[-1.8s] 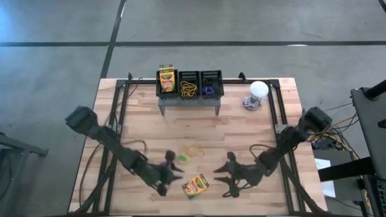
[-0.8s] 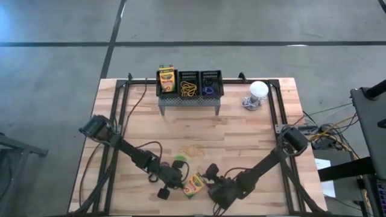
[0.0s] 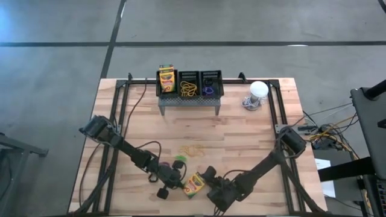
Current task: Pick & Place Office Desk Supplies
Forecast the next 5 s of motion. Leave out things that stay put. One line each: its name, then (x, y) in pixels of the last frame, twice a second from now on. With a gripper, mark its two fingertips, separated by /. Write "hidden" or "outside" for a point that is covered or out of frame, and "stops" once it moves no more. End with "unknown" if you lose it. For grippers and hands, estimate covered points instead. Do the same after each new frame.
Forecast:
yellow crayon box: (194, 185) (195, 186) (199, 175) (201, 165) (201, 164) (199, 158) (195, 149) (192, 140) (179, 109) (168, 82) (168, 83)
robot's left gripper: (182, 186)/(182, 187) (185, 184)/(185, 185) (188, 178)/(187, 178) (191, 163)/(190, 165) (197, 153)/(195, 163) (199, 160)/(196, 168) (197, 165)/(196, 166) (193, 154)/(193, 156) (172, 94)/(173, 95) (166, 82)/(167, 83) (165, 84)/(166, 85)
robot's right gripper: (205, 181)/(200, 174) (200, 180)/(197, 175) (198, 179)/(197, 177) (203, 163)/(203, 163) (203, 163)/(203, 163) (202, 161)/(201, 161) (201, 162)/(199, 162) (203, 174)/(201, 173) (206, 171)/(207, 167) stops

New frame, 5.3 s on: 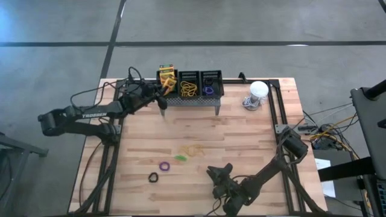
robot's left gripper: (167, 85)/(168, 87) (168, 84)/(171, 88) (167, 78)/(172, 84) (170, 77)/(174, 83) (170, 78)/(174, 83) (172, 80)/(175, 83) (170, 76)/(170, 77) (165, 76)/(165, 76) (168, 79)/(169, 80) (171, 81)/(172, 83) (165, 76)/(169, 82)

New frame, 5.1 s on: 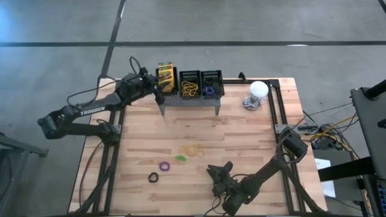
robot's left gripper: (166, 78)/(169, 82) (169, 80)/(169, 80) (167, 75)/(169, 80) (167, 80)/(170, 87) (167, 147)/(167, 152) (161, 154)/(161, 159) stops
robot's right gripper: (207, 168)/(208, 165) (207, 168)/(208, 165) (207, 168)/(208, 165) (207, 168)/(208, 165) (198, 167)/(199, 162) (184, 162)/(185, 154) (181, 160)/(181, 155) (181, 133)/(181, 132) (208, 91)/(209, 90) (210, 90)/(213, 87) (201, 102)/(204, 96)

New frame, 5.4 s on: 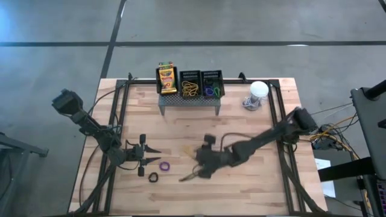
yellow rubber band: (188, 149) hidden hidden (188, 115) (188, 136) (187, 147) (186, 152) (186, 152) (187, 151) (188, 144) (190, 137)
yellow rubber band: (196, 150) hidden hidden (189, 116) (189, 136) (193, 147) (194, 151) stops
robot's left gripper: (161, 153)/(161, 158) (161, 153)/(161, 158) (161, 153)/(161, 158) (161, 153)/(161, 158) (161, 153)/(161, 158) (161, 153)/(161, 158) (163, 153)/(163, 158) (178, 152)/(177, 157) (185, 150)/(185, 156) (185, 150)/(185, 153) (186, 144)/(186, 145)
robot's right gripper: (193, 155)/(194, 150) (186, 156)/(187, 149) (188, 151)/(188, 150) (185, 125)/(185, 125) (188, 136)/(188, 136) (191, 153)/(191, 153) (193, 154)/(194, 152) (209, 156)/(210, 150) (212, 156)/(213, 151) stops

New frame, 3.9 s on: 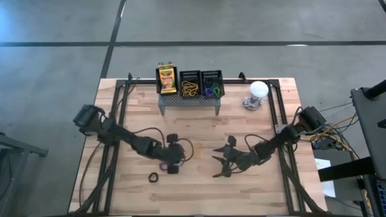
yellow rubber band: (186, 152) (188, 145) (189, 139) (191, 124) (191, 86) stops
robot's left gripper: (185, 152)/(185, 157) (184, 149)/(185, 153) (185, 147)/(185, 147) (193, 123)/(193, 123) (187, 79)/(187, 79) (185, 75)/(186, 77) (181, 89)/(183, 95) (175, 150)/(175, 156) (169, 155)/(169, 160) stops
robot's right gripper: (212, 156)/(213, 151) (211, 157)/(212, 152) (212, 156)/(212, 152) (212, 156)/(213, 152) (212, 156)/(213, 152) (212, 156)/(213, 152) (212, 156)/(213, 152) (204, 157)/(205, 152) (184, 161)/(185, 155) (180, 163)/(181, 157) (184, 156)/(186, 151)

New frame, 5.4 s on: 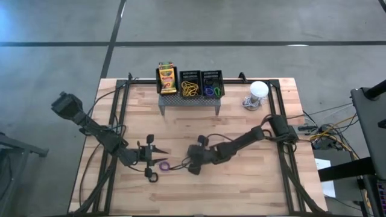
yellow rubber band: hidden hidden (189, 124) (189, 111) (190, 97) (191, 89) stops
robot's left gripper: (168, 154)/(168, 159) (168, 154)/(168, 159) (168, 153)/(168, 158) (168, 153)/(168, 158) (168, 153)/(168, 158) (168, 153)/(168, 158) (169, 153)/(169, 158) (174, 156)/(174, 161) (180, 152)/(180, 157) (180, 152)/(180, 157) (182, 154)/(182, 159)
robot's right gripper: (188, 154)/(188, 153) (194, 156)/(194, 155) (186, 110)/(186, 110) (188, 72)/(188, 72) (190, 80)/(191, 78) (185, 125)/(186, 121) (203, 166)/(204, 162) (205, 164)/(206, 160) (199, 153)/(201, 147) (199, 150)/(201, 145) (201, 150)/(201, 150)

